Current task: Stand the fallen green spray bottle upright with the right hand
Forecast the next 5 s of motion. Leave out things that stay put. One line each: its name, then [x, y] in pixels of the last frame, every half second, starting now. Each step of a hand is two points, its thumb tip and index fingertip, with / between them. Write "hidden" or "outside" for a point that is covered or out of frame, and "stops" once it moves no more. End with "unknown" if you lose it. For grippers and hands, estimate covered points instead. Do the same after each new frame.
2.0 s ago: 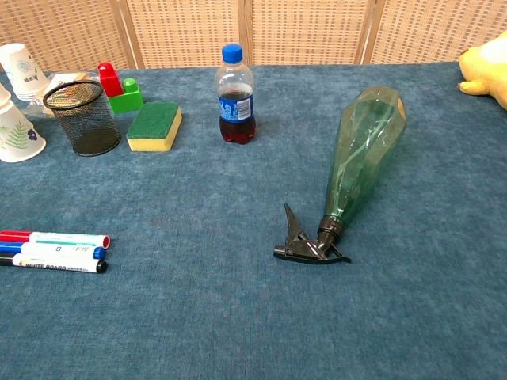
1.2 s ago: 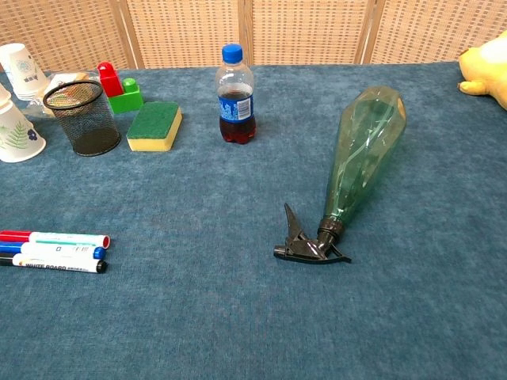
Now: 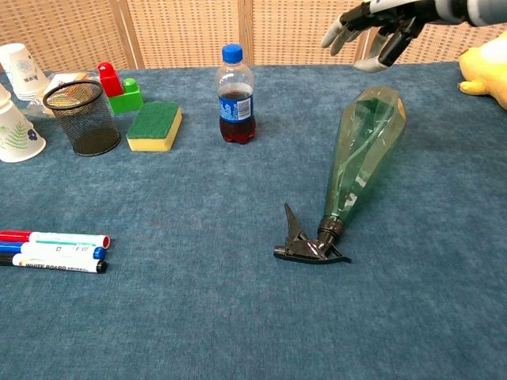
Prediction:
green spray bottle: [355, 166] [354, 167] [377, 165] [402, 165] [396, 160] [390, 156] [389, 155] [389, 155] [390, 156] [396, 163] [406, 151]
five-fingered robot hand: [356, 65]/[323, 46] [353, 99]/[322, 84] [404, 109]/[373, 96] [468, 117]/[433, 94] [445, 90]/[408, 52] [425, 131]/[387, 91] [404, 164]/[371, 125] [375, 187]/[346, 147] [360, 197]/[330, 161] [361, 200]/[332, 168] [358, 170]/[338, 136]

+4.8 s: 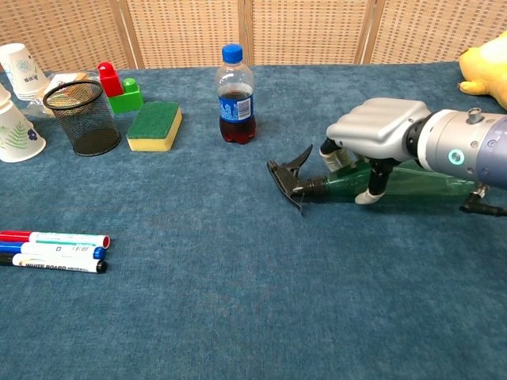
green spray bottle: [402, 170] [410, 121] [414, 87] [419, 77] [437, 82] [447, 87] [456, 92] [461, 93] stops
five-fingered robot hand: [357, 200]/[334, 169] [358, 125]/[344, 87] [369, 58]/[373, 24] [398, 26]/[410, 2] [431, 32]/[444, 7] [443, 43]/[459, 14] [441, 56]/[435, 43] [440, 55]/[430, 39] [461, 31]/[429, 35] [482, 9]/[429, 32] [491, 2]/[435, 42]

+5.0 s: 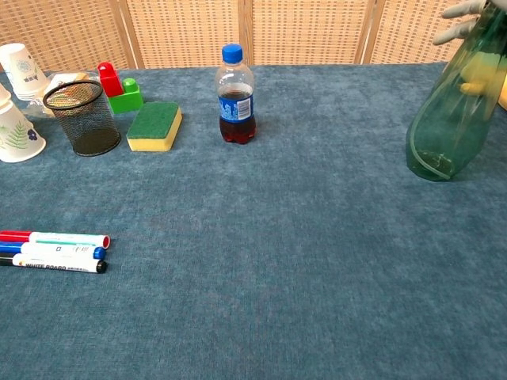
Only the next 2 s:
five-fingered robot hand: [491, 2]/[435, 42] [504, 0]/[471, 18] outside outside outside

